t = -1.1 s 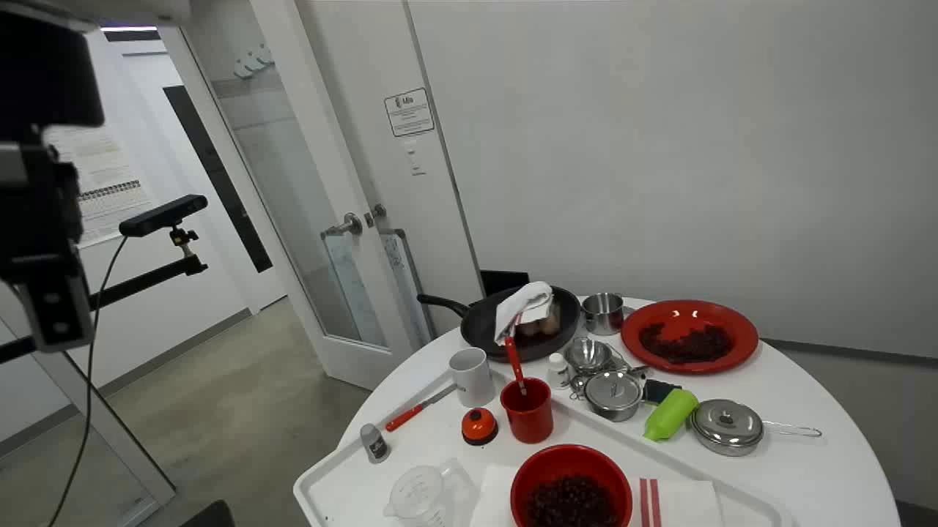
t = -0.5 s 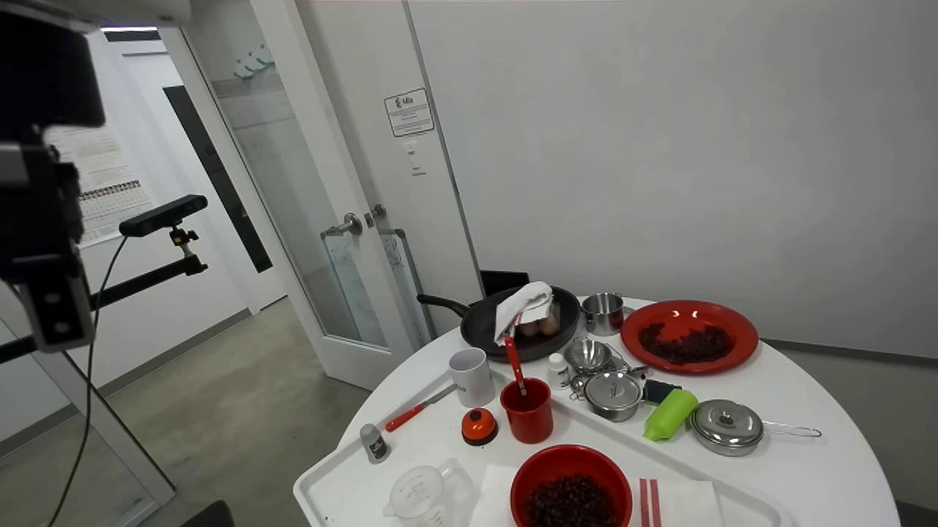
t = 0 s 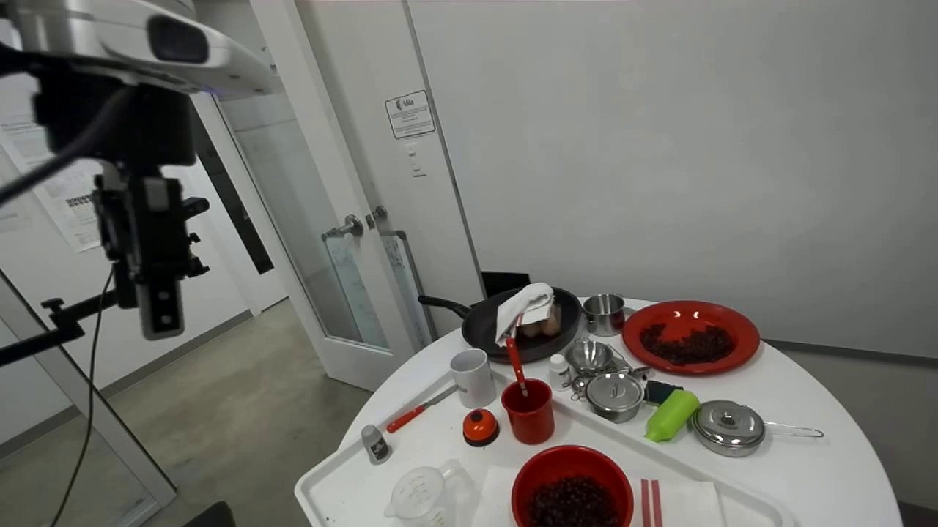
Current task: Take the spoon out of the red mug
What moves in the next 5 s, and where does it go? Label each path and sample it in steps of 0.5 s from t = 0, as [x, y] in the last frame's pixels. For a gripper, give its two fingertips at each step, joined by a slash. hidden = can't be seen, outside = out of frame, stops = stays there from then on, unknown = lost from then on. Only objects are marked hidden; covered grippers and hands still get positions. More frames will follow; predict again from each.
gripper: [162, 335]/[139, 308] [290, 338]/[242, 328] [360, 310]/[317, 312] [400, 289]/[373, 298] [433, 325]/[412, 333] [469, 334]/[442, 343] [500, 329]/[466, 340] [514, 328]/[478, 340] [526, 340]/[490, 351] [535, 347]/[499, 358] [533, 352]/[499, 361]

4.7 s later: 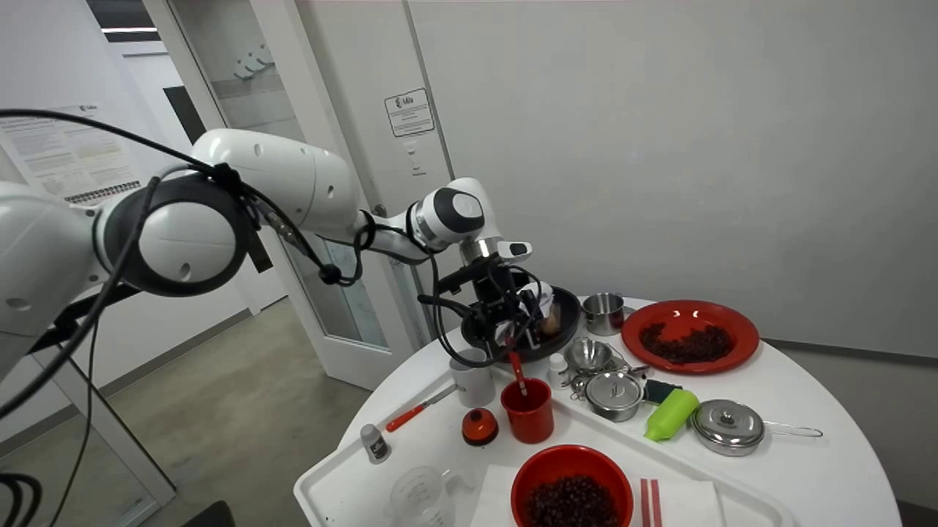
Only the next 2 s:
gripper: [536, 350]/[499, 360] [530, 354]/[502, 362] [520, 359]/[514, 360] [514, 362]/[500, 366] [510, 355]/[480, 362]

